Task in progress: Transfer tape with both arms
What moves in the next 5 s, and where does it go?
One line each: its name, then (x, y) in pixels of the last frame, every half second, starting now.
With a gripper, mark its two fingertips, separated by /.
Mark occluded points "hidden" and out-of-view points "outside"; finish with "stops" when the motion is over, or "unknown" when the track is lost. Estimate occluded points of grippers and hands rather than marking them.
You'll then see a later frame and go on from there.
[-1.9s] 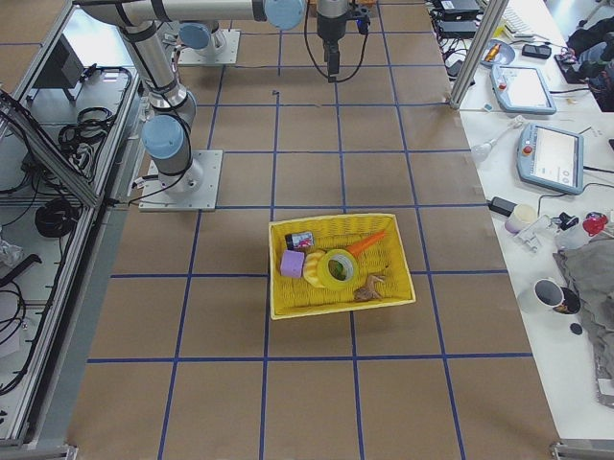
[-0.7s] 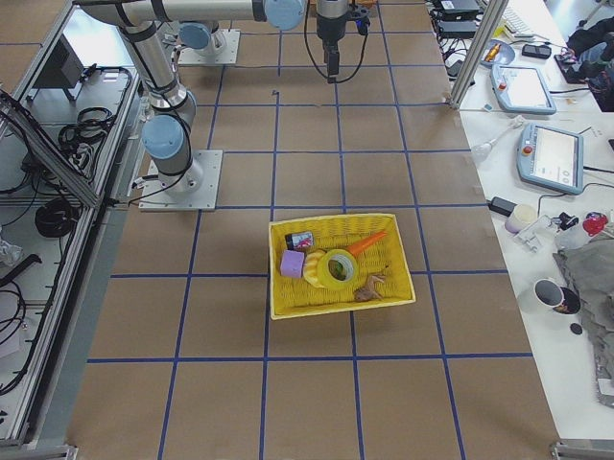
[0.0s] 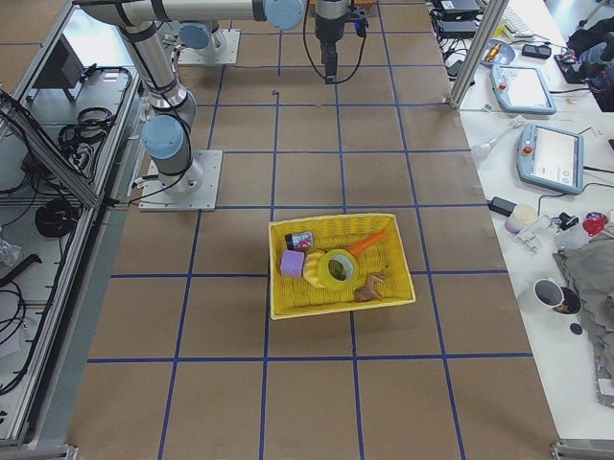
yellow tape roll: (338, 268) (338, 268) (338, 268) (338, 268) (338, 268) (336, 269) (334, 270) (331, 269) (336, 238) (351, 166) (361, 113)
left gripper: (330, 82)/(330, 79) (332, 88)/(332, 84) (335, 97)/(335, 93) (343, 157)/(345, 152) (351, 216)/(354, 211) (350, 248)/(353, 243) (341, 258)/(343, 254) (332, 266)/(335, 261) (335, 228)/(338, 225) (351, 157)/(353, 154) (362, 106)/(363, 102)

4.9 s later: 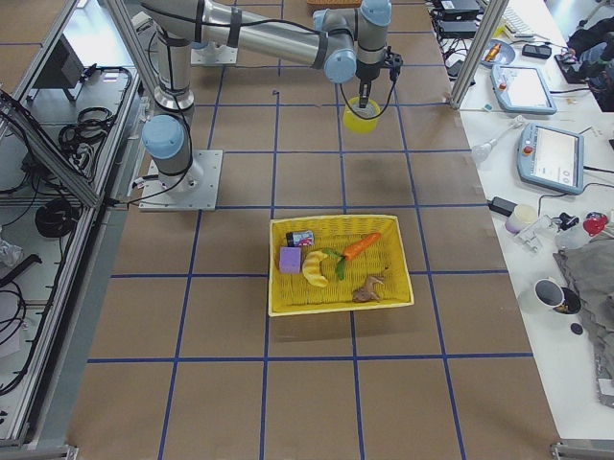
yellow tape roll: (362, 115) (360, 109) (359, 103) (358, 101) (358, 101) (358, 101) (358, 101) (359, 96) (362, 83) hidden hidden
left gripper: (363, 107)/(364, 103) (362, 102)/(363, 99) (361, 97)/(362, 94) (360, 95)/(361, 91) (358, 96)/(359, 92) (357, 98)/(358, 93) (345, 101)/(345, 97) (334, 103)/(334, 99) (327, 100)/(327, 97) (322, 98)/(323, 95) (319, 97)/(320, 93)

